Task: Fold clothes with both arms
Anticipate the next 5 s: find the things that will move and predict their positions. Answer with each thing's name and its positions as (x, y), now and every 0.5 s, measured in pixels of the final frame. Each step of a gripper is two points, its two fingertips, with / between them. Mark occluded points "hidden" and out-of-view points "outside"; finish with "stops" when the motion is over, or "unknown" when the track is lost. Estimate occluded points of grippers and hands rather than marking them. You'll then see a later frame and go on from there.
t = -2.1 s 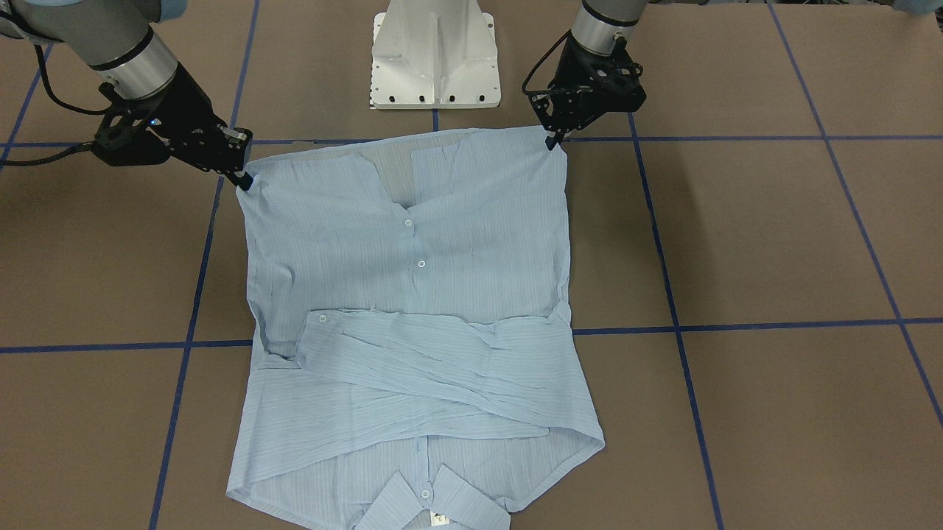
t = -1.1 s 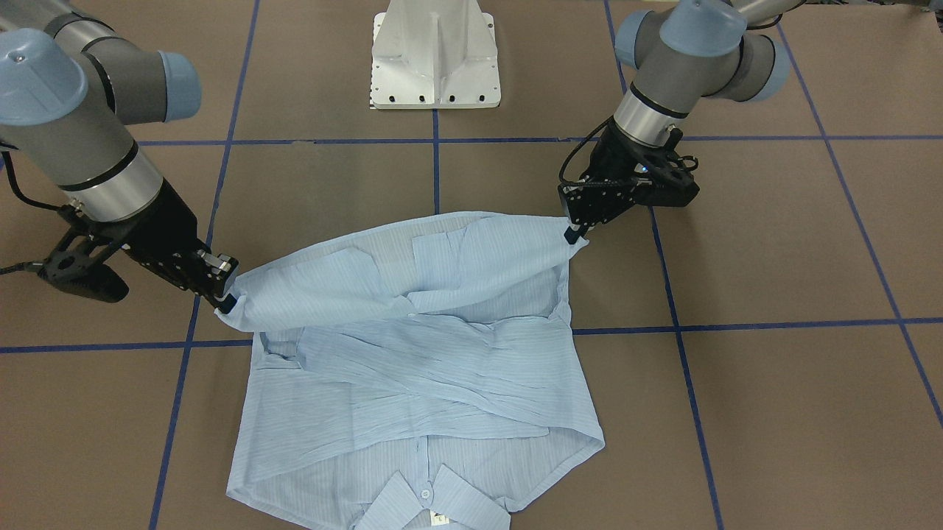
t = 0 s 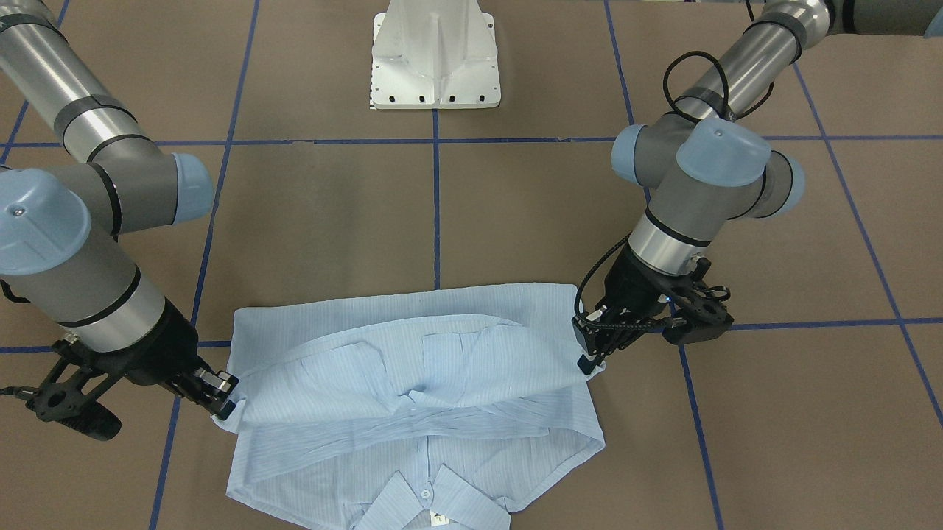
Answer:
light blue button-up shirt: (413, 396) (413, 397) (413, 397) (413, 397) (413, 397) (413, 397) (413, 397) (413, 397) (413, 397) (413, 397) (382, 360)
robot's left gripper: (585, 370)/(585, 370) (589, 397)/(589, 397) (595, 409)/(594, 409) (599, 408)/(585, 412) (619, 400)/(578, 410) (618, 395)/(573, 405) (618, 393)/(574, 403) (618, 393)/(574, 402) (621, 393)/(577, 402) (621, 391)/(576, 400) (626, 386)/(581, 394)
robot's right gripper: (228, 414)/(228, 414) (241, 440)/(240, 440) (244, 448)/(243, 448) (259, 446)/(249, 442) (260, 432)/(213, 421) (268, 359)/(217, 354) (276, 335)/(230, 332) (265, 340)/(233, 337) (265, 341)/(233, 338) (256, 340)/(244, 339) (232, 293)/(232, 293)

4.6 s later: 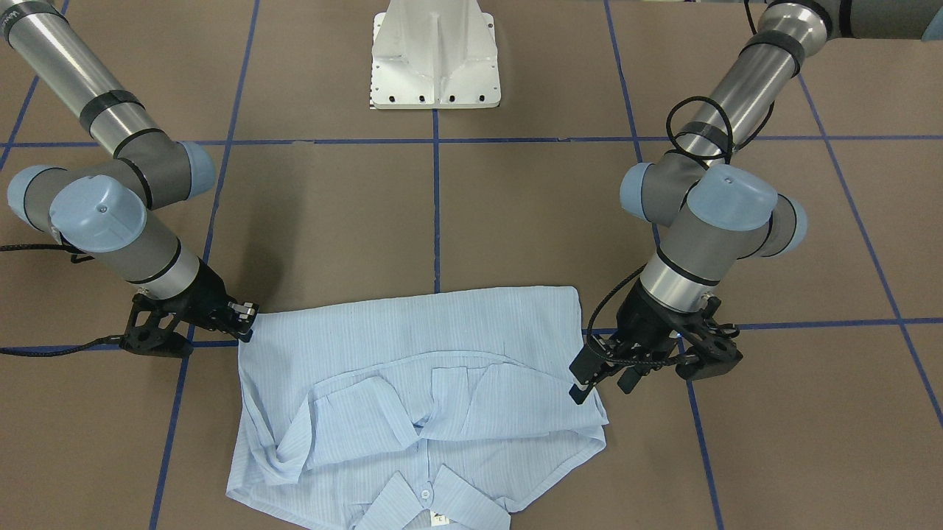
light blue button-up shirt: (413, 397) (372, 348) (332, 299) (310, 266) (308, 249) (306, 237) (306, 237) (306, 237) (306, 237) (306, 237) (327, 254)
robot's left gripper: (620, 391)/(576, 399) (629, 382)/(585, 390) (637, 368)/(594, 373) (638, 363)/(596, 367) (617, 347)/(574, 348) (513, 263)/(473, 265) (478, 228)/(440, 235) (471, 234)/(435, 243) (469, 239)/(435, 248) (465, 243)/(439, 250) (452, 251)/(452, 251)
robot's right gripper: (250, 338)/(248, 338) (225, 273)/(225, 273) (217, 171)/(217, 171) (249, 77)/(249, 77) (292, 76)/(276, 84) (296, 116)/(251, 134) (274, 131)/(227, 149) (272, 133)/(225, 151) (269, 135)/(223, 152) (266, 136)/(219, 154) (263, 141)/(215, 157)

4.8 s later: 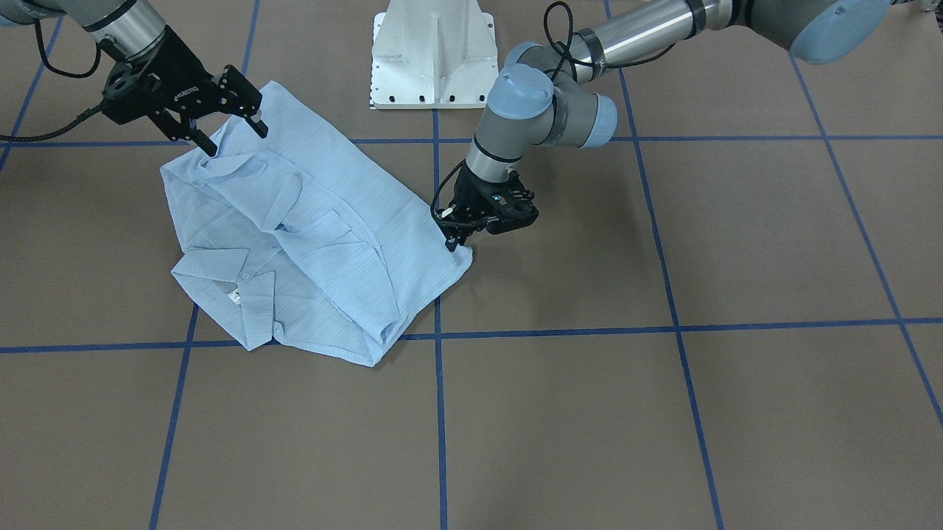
light blue button-up shirt: (306, 237) (348, 273) (390, 308) (417, 333) (426, 342) stops
robot's left gripper: (457, 247)/(445, 250) (470, 274)/(470, 274) (527, 374)/(527, 374) (532, 451)/(532, 451) (553, 454)/(522, 461) (598, 400)/(545, 402) (640, 322)/(592, 316) (649, 310)/(603, 304) stops
robot's right gripper: (265, 137)/(218, 155) (265, 147)/(218, 164) (267, 158)/(220, 175) (263, 165)/(215, 180) (268, 174)/(219, 189) (327, 202)/(274, 214) (401, 241)/(343, 252) (464, 266)/(411, 278) (481, 268)/(435, 280) (468, 273)/(436, 282) (465, 274)/(435, 283)

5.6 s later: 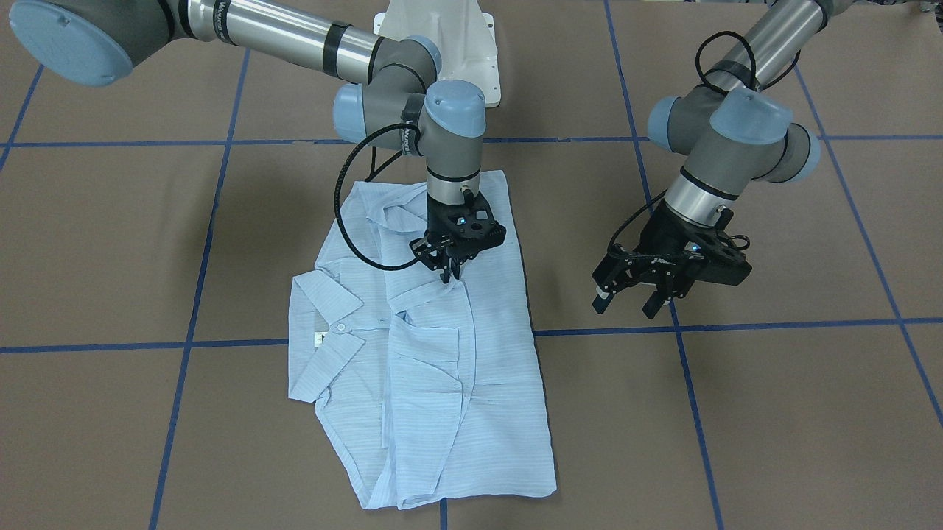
robot's left gripper: (644, 316)/(598, 311) (643, 316)/(597, 311) (637, 317)/(590, 312) (628, 317)/(581, 311) (625, 317)/(578, 311) (624, 317)/(577, 311) (615, 310)/(569, 303) (555, 244)/(511, 240) (507, 190)/(467, 193) (505, 184)/(465, 190) (499, 178)/(462, 184)
robot's right gripper: (456, 278)/(444, 282) (453, 279)/(451, 280) (429, 291)/(428, 292) (352, 297)/(351, 297) (306, 283)/(305, 283) (309, 282)/(290, 283) (340, 268)/(284, 274) (355, 240)/(298, 247) (361, 221)/(305, 226) stops

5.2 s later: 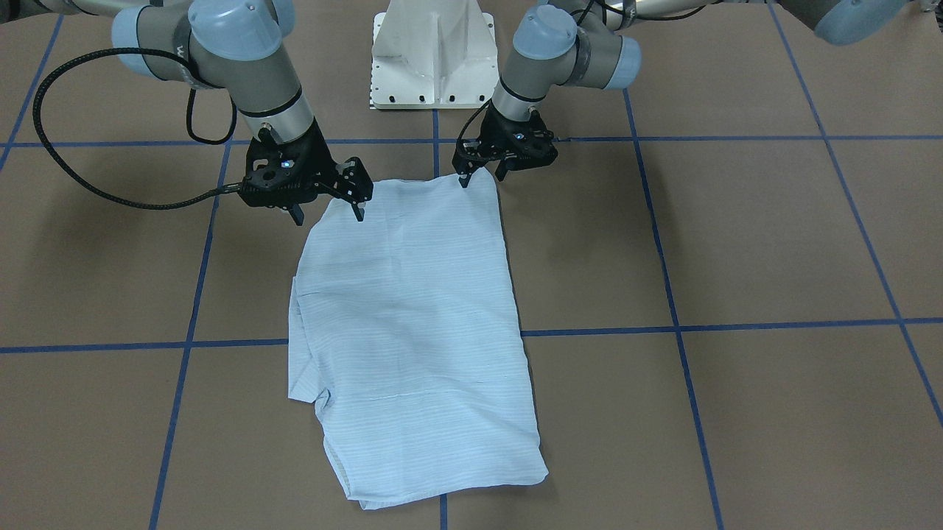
robot's left gripper: (496, 179)/(461, 185) (485, 185)/(462, 189) (480, 189)/(467, 191) stops
robot's right gripper: (360, 219)/(305, 223) (359, 219)/(303, 223) (358, 220)/(302, 224) (364, 214)/(310, 215) (398, 187)/(351, 181) (397, 192)/(355, 178) (389, 206)/(350, 189) (387, 208)/(348, 191) (386, 208)/(348, 190) (380, 206)/(356, 195) (371, 203)/(370, 203)

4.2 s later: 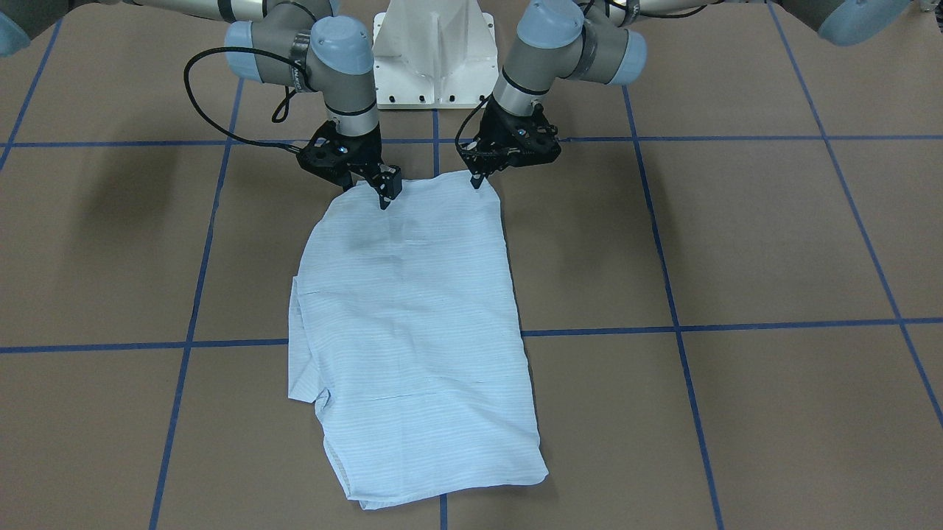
light blue button-up shirt: (415, 340) (415, 340) (415, 340) (417, 320) (421, 279) (424, 238) (427, 256) (430, 276) (433, 290) (435, 296) (437, 303)
robot's left gripper: (475, 187)/(474, 187) (475, 187)/(475, 188) (475, 187)/(474, 187) (472, 171)/(471, 171) (469, 114)/(469, 114) (466, 80)/(466, 80) (483, 108)/(482, 108) (505, 209)/(504, 209) (521, 261)/(521, 261) (521, 294)/(520, 294) (527, 323)/(527, 323)
robot's right gripper: (386, 207)/(349, 190) (373, 204)/(363, 200) (375, 201)/(375, 201) (383, 181)/(382, 181) (386, 135)/(386, 135) (395, 99)/(395, 98) (382, 141)/(381, 141) (379, 211)/(378, 211) (382, 275)/(382, 274) (395, 306)/(394, 306) (396, 324)/(396, 324)

